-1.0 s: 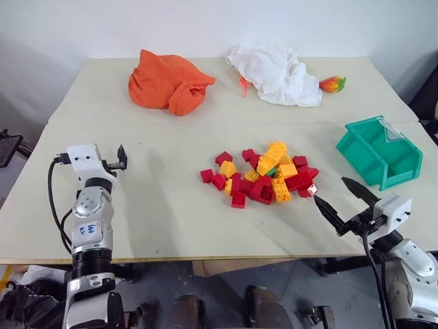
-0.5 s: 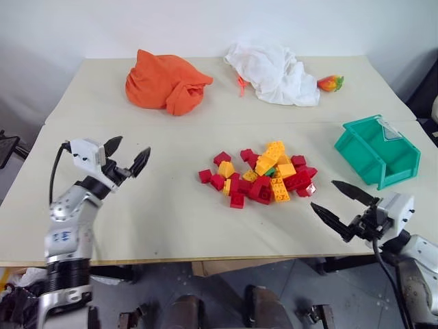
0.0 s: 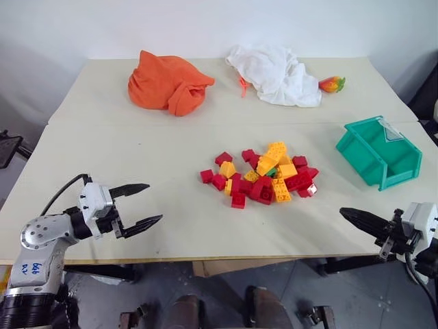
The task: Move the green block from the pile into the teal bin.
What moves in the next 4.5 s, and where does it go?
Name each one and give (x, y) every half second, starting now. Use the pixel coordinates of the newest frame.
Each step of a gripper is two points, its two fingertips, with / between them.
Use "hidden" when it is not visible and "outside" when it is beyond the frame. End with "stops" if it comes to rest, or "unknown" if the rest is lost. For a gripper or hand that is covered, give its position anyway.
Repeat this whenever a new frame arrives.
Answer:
green block: (271, 171) (264, 169) (267, 167) (265, 165) (265, 165) (265, 165) (269, 165) (272, 165) (323, 153) (386, 141)
long yellow block: (281, 190) (275, 189) (277, 190) (275, 194) (275, 202) (276, 208) (278, 209) stops
square yellow block: (287, 171) (280, 169) (282, 171) (280, 175) (280, 183) (280, 189) (283, 190) stops
long red block: (298, 181) (291, 179) (293, 182) (293, 186) (295, 189) (297, 191) (300, 193) stops
small red block: (256, 161) (251, 158) (259, 150) (256, 148) (256, 148) (257, 148) (260, 149) stops
left gripper: (150, 185)/(163, 215) (169, 185)/(180, 216) (172, 172)/(186, 201) (173, 171)/(188, 200) (169, 173)/(183, 202) (169, 172)/(183, 201) (173, 171)/(187, 200) (177, 170)/(191, 200) (192, 163)/(206, 194) (203, 156)/(218, 187)
right gripper: (339, 211)/(342, 208) (265, 176)/(267, 173) (257, 153)/(259, 151) (279, 164)/(283, 160) (313, 184)/(323, 169) (312, 189)/(323, 166) (286, 180)/(294, 162) (259, 170)/(266, 158) (317, 151)/(322, 141) (385, 136)/(385, 127)

